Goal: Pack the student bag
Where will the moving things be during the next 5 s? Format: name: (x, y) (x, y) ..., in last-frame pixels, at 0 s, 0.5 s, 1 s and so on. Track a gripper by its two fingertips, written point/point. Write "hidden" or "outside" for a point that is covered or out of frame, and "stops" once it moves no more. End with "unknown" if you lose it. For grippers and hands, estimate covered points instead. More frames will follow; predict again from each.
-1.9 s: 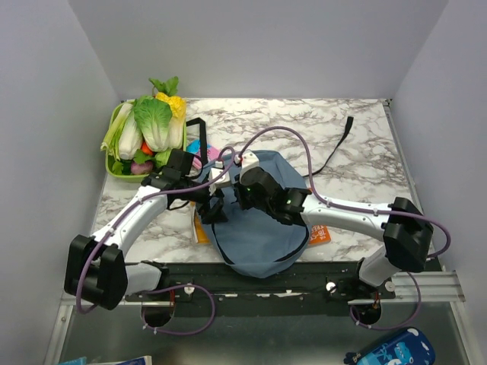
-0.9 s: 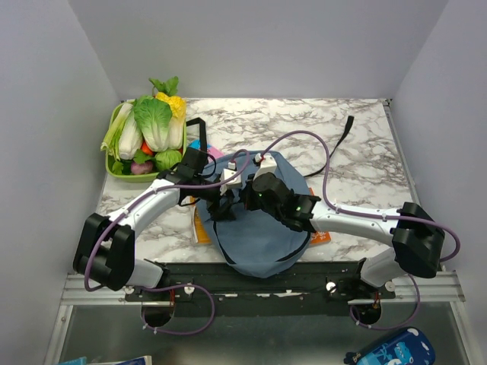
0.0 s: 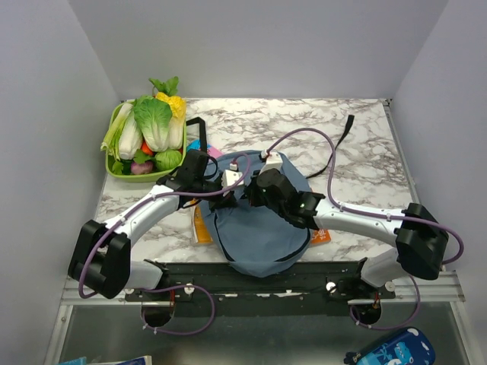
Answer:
blue backpack: (257, 212) (258, 212) (257, 211) (256, 199) (254, 194) (251, 197) (248, 200) (245, 203) stops
robot's left gripper: (238, 205)/(238, 205) (237, 203)/(237, 203) (237, 203)/(237, 203) (243, 171)/(243, 171) (234, 176)/(241, 190) (262, 184)/(265, 196) (263, 188)/(263, 188) (260, 190)/(260, 190) (259, 192)/(259, 192) stops
robot's right gripper: (247, 189)/(247, 189) (280, 183)/(280, 183) (303, 186)/(303, 186) (300, 183)/(315, 188) (290, 223)/(293, 223) (291, 220)/(293, 221) (298, 205)/(308, 207) (282, 194)/(294, 193) (277, 199)/(284, 198) (279, 199)/(287, 197) (279, 202)/(291, 199)

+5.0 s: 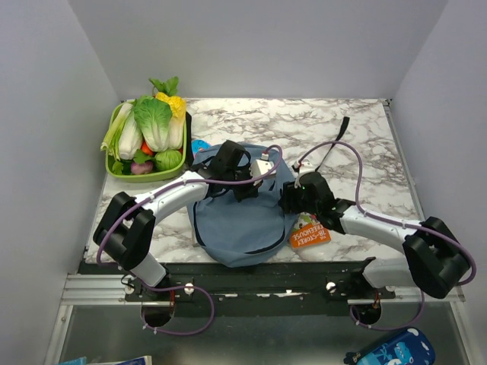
robot's left gripper: (258, 195)/(258, 195) (258, 195)/(258, 195) (258, 195)/(258, 195) (259, 195)/(259, 195) (261, 196)/(261, 196) (263, 194)/(263, 194) (263, 194)/(263, 194) (263, 194)/(263, 194) (263, 194)/(263, 194) (262, 193)/(262, 193) (265, 184)/(265, 184)
robot's right gripper: (279, 202)/(291, 199) (280, 200)/(283, 199) (281, 198)/(281, 198) (282, 207)/(282, 207) (278, 214)/(281, 213) (278, 215)/(284, 213) (280, 217)/(293, 210) (276, 217)/(290, 207) (279, 212)/(286, 208) (284, 211)/(284, 211) (286, 210)/(286, 210)

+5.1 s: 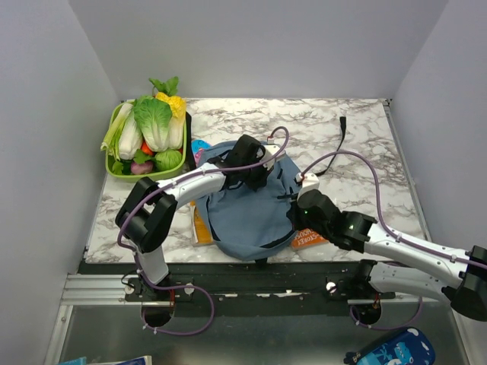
blue backpack: (250, 200) (251, 199) (253, 197) (255, 197) (255, 197) (256, 197) (260, 193) (264, 184) stops
orange and green Treehouse book: (305, 218) (305, 218) (305, 218) (305, 218) (305, 218) (305, 218) (309, 213) (322, 196) stops
robot's left gripper: (265, 183)/(265, 183) (265, 176)/(265, 176) (261, 159)/(274, 178) (295, 176)/(288, 199) (303, 188)/(290, 208) (306, 204)/(301, 210) (316, 190)/(316, 190) (320, 160)/(320, 160) (304, 134)/(315, 149) (290, 145)/(299, 161) (289, 178)/(294, 193)
robot's right gripper: (287, 214)/(287, 214) (296, 225)/(296, 225) (303, 220)/(303, 220) (309, 219)/(309, 219) (306, 217)/(306, 217) (304, 214)/(304, 214) (308, 211)/(308, 211) (291, 213)/(291, 213) (274, 220)/(274, 220) (284, 217)/(284, 217) (280, 216)/(280, 216)

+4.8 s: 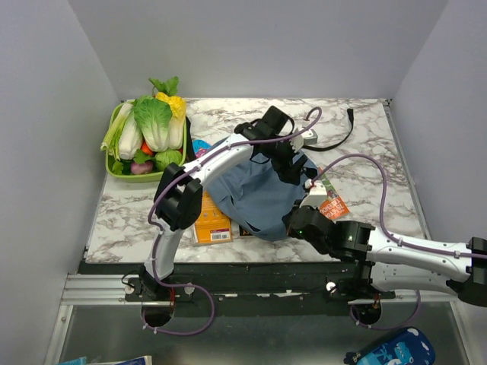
blue backpack: (262, 185) (262, 185) (262, 185) (262, 185) (265, 179) (268, 173) (268, 175) (265, 182) (264, 184) (262, 183) (260, 183)
robot's left gripper: (292, 169)/(299, 183) (289, 189)/(291, 201) (294, 198)/(294, 211) (299, 210)/(299, 210) (304, 192)/(304, 192) (313, 164)/(313, 164) (307, 157)/(307, 157) (283, 157)/(283, 157) (260, 169)/(260, 169) (271, 149)/(271, 149) (245, 170)/(245, 170)
robot's right gripper: (284, 217)/(284, 217) (279, 215)/(279, 215) (276, 216)/(276, 216) (275, 216)/(275, 216) (273, 217)/(273, 217) (257, 213)/(257, 213) (225, 210)/(232, 206) (282, 196)/(303, 201) (311, 222)/(332, 238) (324, 218)/(343, 238) (325, 204)/(339, 226)

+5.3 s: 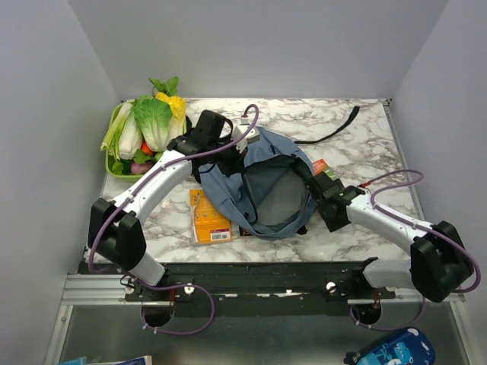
blue backpack: (259, 183) (258, 183) (258, 183) (258, 183) (256, 183) (254, 185) (257, 186) (256, 185) (259, 186) (271, 196) (270, 204)
orange and green Treehouse book: (326, 188) (326, 188) (325, 186) (323, 182) (323, 182) (341, 165) (331, 153) (306, 179) (292, 193) (285, 186) (276, 190)
robot's left gripper: (244, 170)/(244, 170) (243, 171)/(243, 171) (243, 172)/(243, 172) (243, 173)/(243, 173) (243, 174)/(243, 174) (253, 167)/(253, 167) (257, 165)/(257, 165) (263, 149)/(263, 149) (287, 150)/(287, 150) (310, 157)/(310, 157) (300, 177)/(300, 177)
robot's right gripper: (319, 199)/(331, 221) (319, 198)/(329, 220) (325, 198)/(334, 220) (326, 200)/(328, 204) (334, 197)/(334, 197) (356, 175)/(356, 175) (355, 159)/(355, 159) (329, 193)/(329, 193) (312, 197)/(312, 197) (295, 186)/(295, 186) (289, 190)/(299, 202)

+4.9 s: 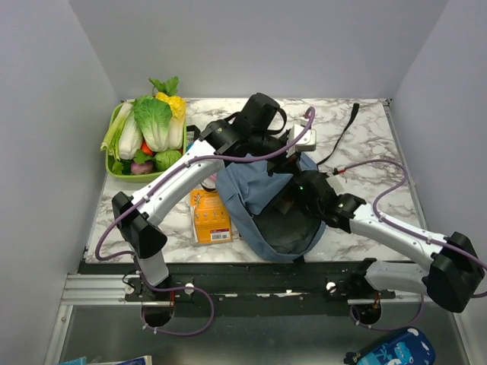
blue backpack: (270, 204) (270, 205) (272, 201) (288, 192) stops
orange and green Treehouse book: (276, 190) (275, 191) (275, 190) (289, 181) (293, 180) stops
robot's left gripper: (301, 173)/(301, 173) (300, 176)/(300, 176) (309, 168)/(309, 168) (297, 165)/(297, 165) (286, 158)/(286, 158) (287, 147)/(287, 147) (283, 149)/(283, 149) stops
robot's right gripper: (288, 188)/(296, 199) (297, 199)/(299, 201) (283, 181)/(283, 181) (343, 156)/(343, 157) (347, 146)/(352, 154) (258, 210)/(275, 201) (211, 242)/(221, 219) (190, 248)/(196, 222) (190, 250)/(196, 225) (195, 243)/(202, 225) (205, 237)/(205, 237)

